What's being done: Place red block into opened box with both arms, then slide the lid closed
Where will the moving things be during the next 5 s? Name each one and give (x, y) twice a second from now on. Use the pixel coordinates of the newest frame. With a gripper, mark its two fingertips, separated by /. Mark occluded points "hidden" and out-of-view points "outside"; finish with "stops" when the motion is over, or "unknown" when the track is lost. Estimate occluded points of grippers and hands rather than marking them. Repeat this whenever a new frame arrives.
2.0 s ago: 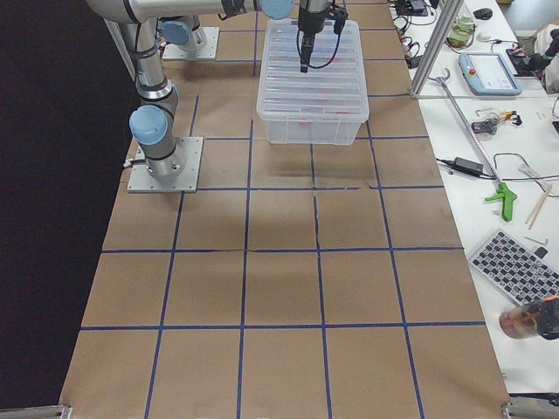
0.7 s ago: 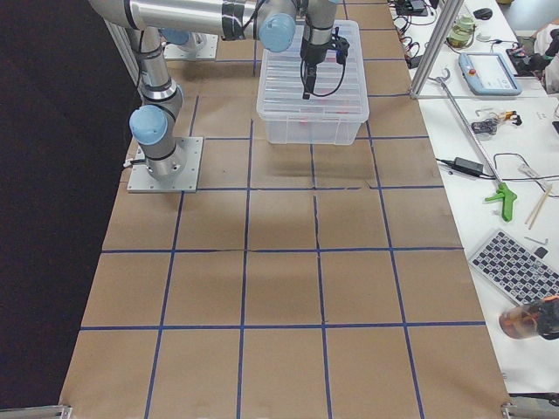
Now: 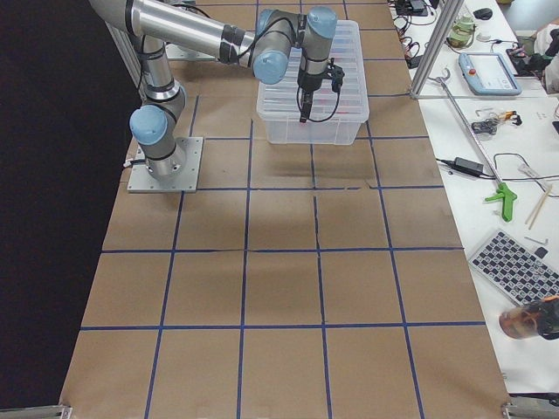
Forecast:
clear plastic lid: (313, 68) (313, 68) (313, 69) (313, 71) (313, 78) (313, 84) (313, 90) (314, 95) (314, 100) (314, 104) (314, 106)
robot's right gripper: (303, 103)/(302, 121) (298, 109)/(297, 127) (299, 113)/(298, 131) (299, 118)/(298, 136) (299, 128)/(297, 146) (298, 135)/(297, 154) (299, 142)/(298, 161) (298, 150)/(297, 170) (298, 155)/(296, 175) (297, 160)/(295, 180) (301, 155)/(298, 175)

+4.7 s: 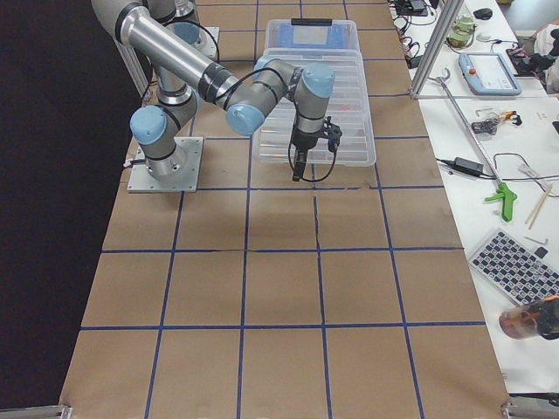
robot's left gripper: outside outside outside (312, 2)/outside (318, 22)/(301, 19) (316, 33)/(299, 31) (313, 37)/(298, 34) (310, 34)/(303, 33) (312, 16)/(305, 16) outside outside
robot's right gripper: (298, 160)/(296, 180) (304, 144)/(300, 164) (303, 91)/(296, 107) (299, 51)/(290, 67) stops

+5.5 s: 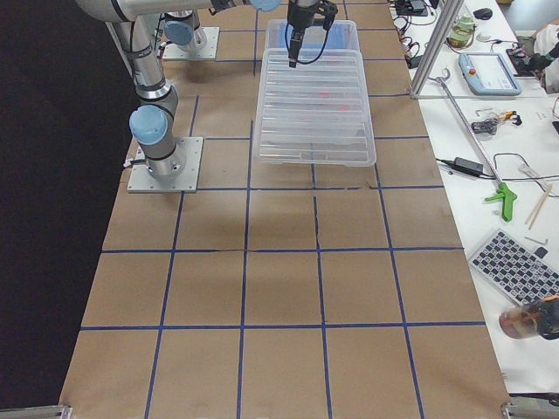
robot's left gripper: (309, 10)/(301, 10) (311, 23)/(303, 23) (311, 41)/(304, 41) (312, 56)/(304, 56) (312, 61)/(305, 61) (317, 61)/(303, 61) (320, 47)/(301, 48) (319, 20)/(299, 19) outside outside outside
robot's right gripper: (297, 50)/(292, 67) (297, 50)/(292, 67) (297, 51)/(292, 67) (297, 51)/(292, 68) (297, 51)/(292, 68) (298, 51)/(293, 68) (299, 53)/(294, 70) (304, 66)/(299, 84) (307, 99)/(303, 119) (306, 141)/(301, 162) (301, 171)/(297, 191)

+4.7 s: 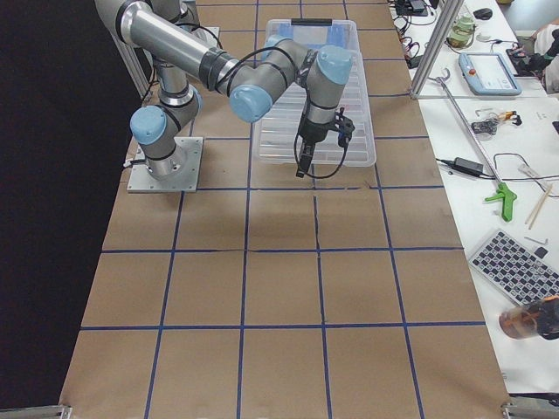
clear plastic lid: (314, 106) (314, 106) (314, 106) (314, 104) (314, 101) (314, 97) (313, 92) (313, 87) (313, 82) (313, 78) (313, 74)
robot's right gripper: (304, 155)/(300, 176) (298, 176)/(295, 196) (295, 176)/(291, 196) (298, 168)/(295, 189) (299, 161)/(297, 182) (297, 157)/(295, 178) (296, 150)/(295, 170) (294, 143)/(294, 164) (294, 137)/(295, 157) (291, 133)/(292, 153) (291, 128)/(293, 148)

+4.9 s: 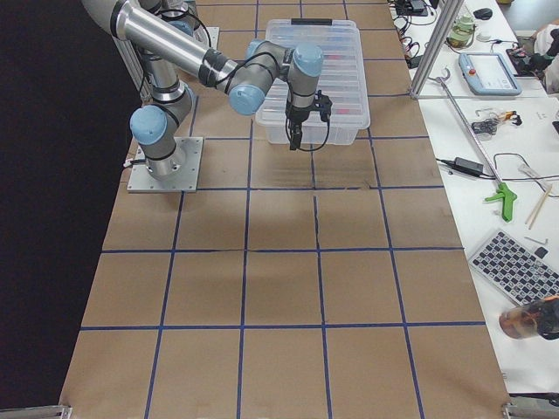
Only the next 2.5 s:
robot's right gripper: (291, 129)/(292, 149) (291, 123)/(293, 143) (291, 121)/(294, 140) (300, 113)/(303, 133) (308, 78)/(307, 97) (305, 46)/(302, 63)

